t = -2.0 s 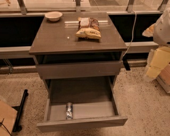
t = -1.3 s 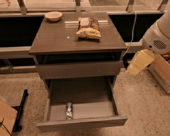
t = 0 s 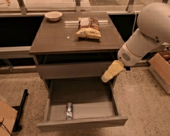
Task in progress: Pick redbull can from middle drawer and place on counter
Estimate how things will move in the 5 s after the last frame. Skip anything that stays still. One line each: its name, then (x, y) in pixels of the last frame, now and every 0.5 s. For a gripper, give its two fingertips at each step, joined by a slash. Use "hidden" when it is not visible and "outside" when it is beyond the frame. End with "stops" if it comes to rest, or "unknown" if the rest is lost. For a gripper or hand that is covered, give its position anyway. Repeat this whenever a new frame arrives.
robot gripper with yellow fingers: (104, 80)/(124, 58) (96, 82)/(119, 66) (92, 82)/(116, 67) (84, 85)/(109, 76) (81, 86)/(107, 79) (78, 86)/(105, 81) (72, 89)/(98, 88) (67, 93)/(93, 95) (64, 95)/(90, 97) (63, 99)/(89, 100) (61, 105)/(86, 106)

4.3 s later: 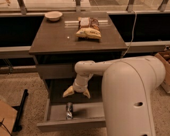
silver and blue Red Bull can: (69, 111) (69, 111) (69, 111) (69, 111) (69, 111) (69, 110) (71, 108) (75, 103) (81, 97) (86, 88) (91, 77)
robot gripper with yellow fingers: (63, 96)/(90, 98) (62, 103)/(87, 104) (60, 108)/(84, 111) (62, 113)/(78, 114) (64, 112)/(74, 113) (65, 109)/(73, 111) (67, 107)/(75, 109) (72, 103)/(80, 105) (78, 97)/(85, 99) (83, 89)/(91, 90) (88, 79)/(96, 79)

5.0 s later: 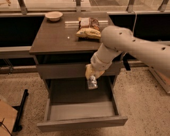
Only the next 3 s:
silver and blue Red Bull can: (91, 77) (94, 56) (96, 46) (94, 42) (88, 39) (81, 35) (74, 35)
robot gripper with yellow fingers: (88, 79)/(96, 79) (91, 58)/(99, 57) (92, 48)/(101, 47) (90, 44)/(99, 44) (84, 41)/(92, 41) (78, 37)/(86, 38) (70, 35)/(78, 37)

